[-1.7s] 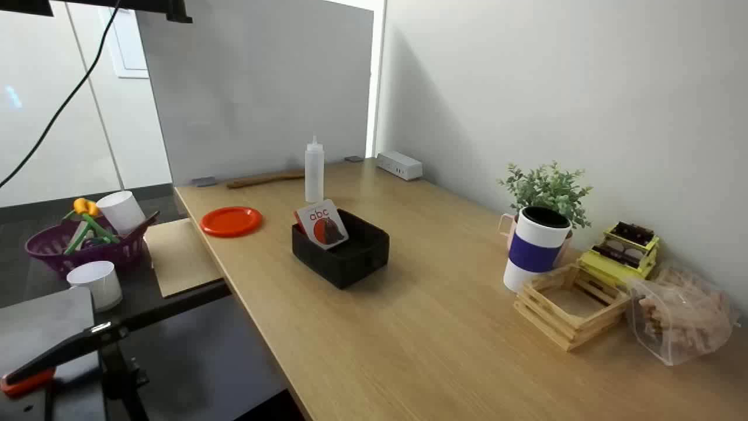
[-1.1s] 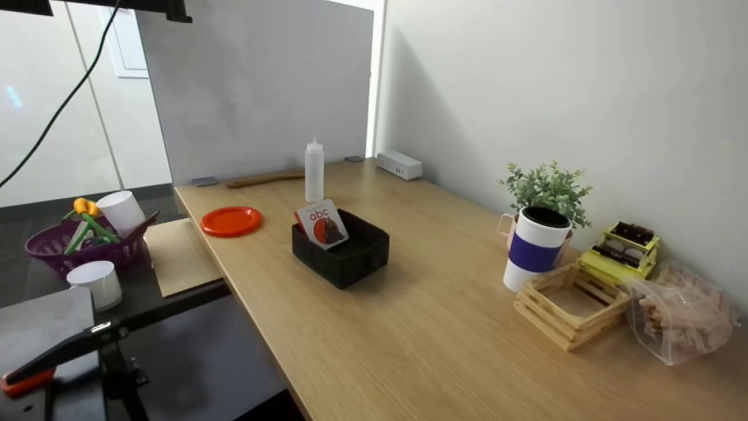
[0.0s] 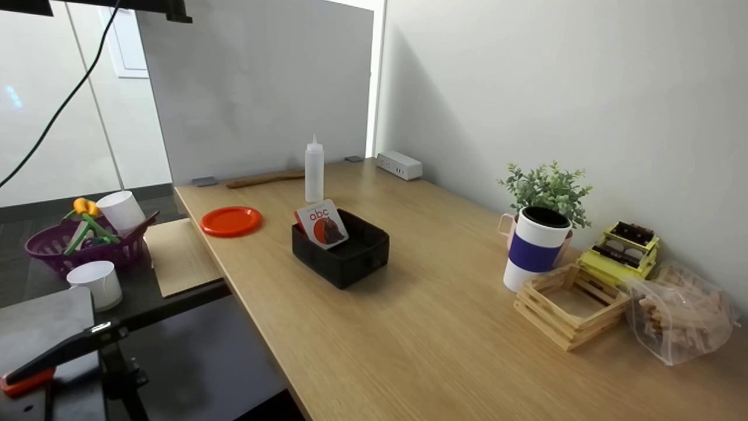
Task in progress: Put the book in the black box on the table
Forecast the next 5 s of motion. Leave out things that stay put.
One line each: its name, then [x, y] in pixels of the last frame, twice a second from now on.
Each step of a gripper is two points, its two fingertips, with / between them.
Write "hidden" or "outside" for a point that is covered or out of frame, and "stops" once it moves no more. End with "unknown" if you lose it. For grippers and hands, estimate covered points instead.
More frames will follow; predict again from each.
gripper: outside outside outside outside outside outside outside [306, 22]/outside [307, 49]/[249, 19] [307, 47]/[249, 17] [300, 77]/[247, 47]

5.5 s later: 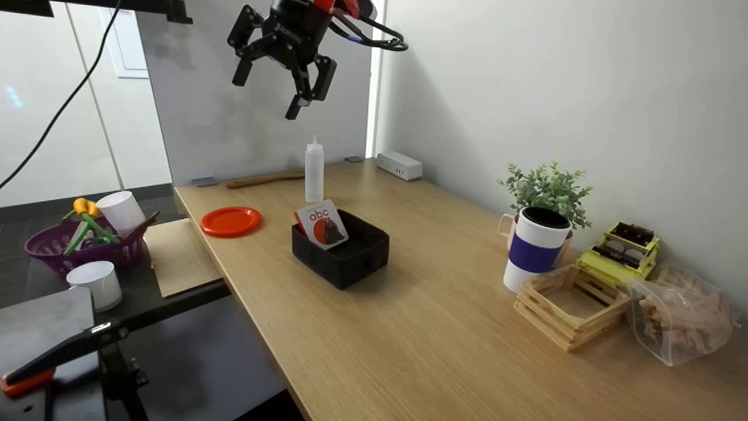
gripper: [290, 117]/[241, 86] [294, 119]/[247, 87] [298, 136]/[260, 104] [305, 161]/[274, 133] [308, 163]/[279, 137] [319, 180]/[298, 160] [316, 199]/[299, 184] [318, 203]/[302, 188] [326, 208]/[308, 196] [321, 202]/[298, 194] [329, 207]/[303, 204]

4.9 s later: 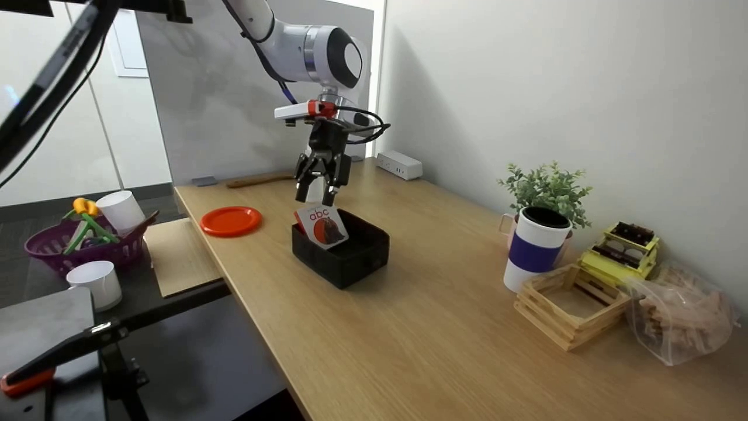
gripper: [327, 205]/[301, 201] [333, 213]/[307, 211] [333, 210]/[306, 207] [331, 201]/[301, 197] [329, 221]/[298, 215] [325, 232]/[303, 228] [318, 225]/[310, 224] [318, 224]/[312, 223] [324, 223]/[308, 220] [328, 217]/[301, 213] [324, 207]/[299, 205]

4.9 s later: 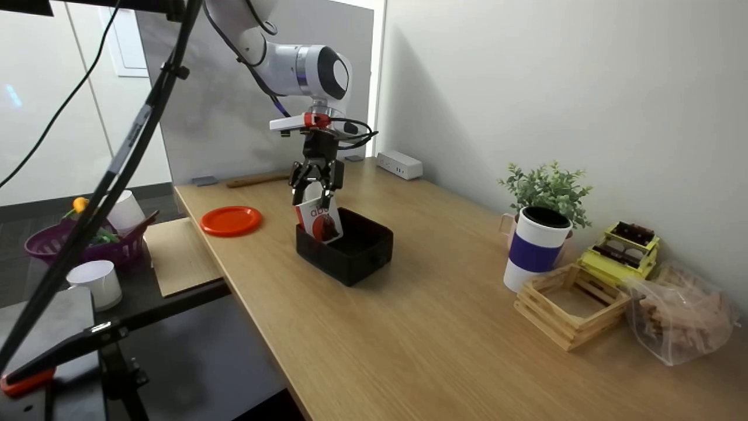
small white and orange abc book: [318, 222] [318, 222] [318, 222] [317, 221] [316, 219] [312, 211] [302, 197] [291, 185] [288, 183] [296, 185] [313, 187]
gripper: [324, 209]/[298, 206] [328, 201]/[304, 199] [325, 208]/[312, 207] [321, 210]/[318, 210] [321, 208]/[318, 208] [318, 202]/[315, 201] [305, 184]/[303, 184] [293, 165]/[291, 166] [292, 167]/[290, 168] [296, 163]/[295, 164] [319, 155]/[319, 155]

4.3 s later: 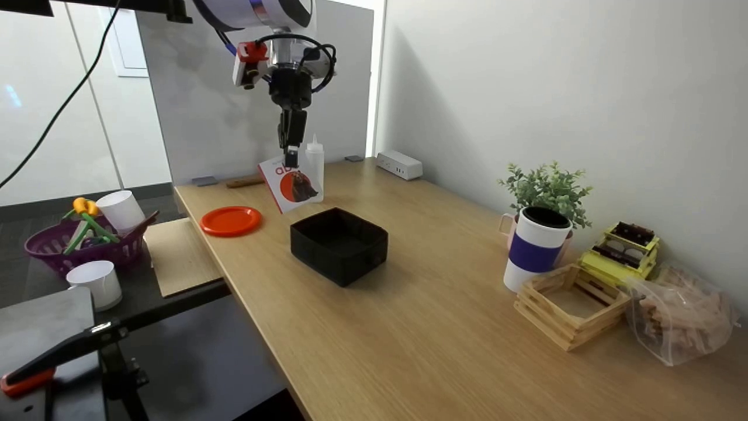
small white and orange abc book: [288, 184] [305, 186] [322, 189] [336, 191] [343, 191] [357, 194] [366, 205] [359, 222] [352, 219] [354, 211] [361, 223]
gripper: [292, 167]/[291, 167] [306, 157]/[305, 158] [331, 161]/[331, 161] [336, 178]/[336, 177] [338, 178]/[338, 177] [360, 178]/[361, 177] [370, 193]/[372, 190] [363, 211]/[363, 209] [353, 201]/[351, 201] [356, 192]/[351, 192] [368, 204]/[362, 203]

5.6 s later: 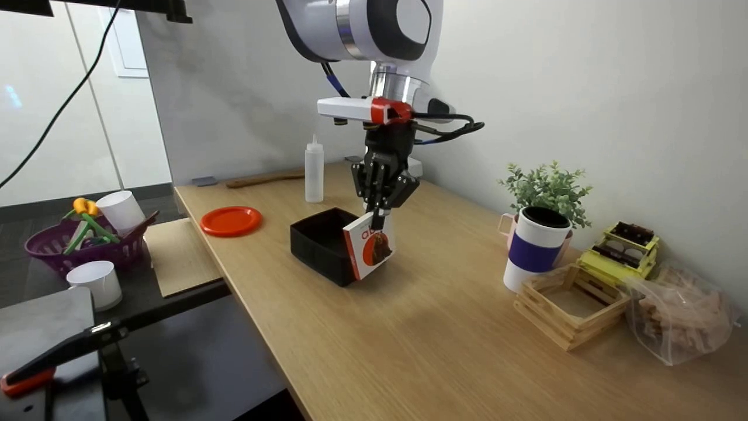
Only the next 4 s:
small white and orange abc book: [369, 243] [362, 243] [363, 243] [373, 251] [373, 252] [373, 260] [373, 268] stops
gripper: [376, 229]/[371, 226] [368, 232]/[363, 229] [368, 232]/[363, 229] [381, 240]/[377, 237] [381, 241]/[377, 238] [383, 241]/[370, 230] [386, 226]/[362, 209] [366, 176]/[354, 167] [364, 176]/[353, 167]

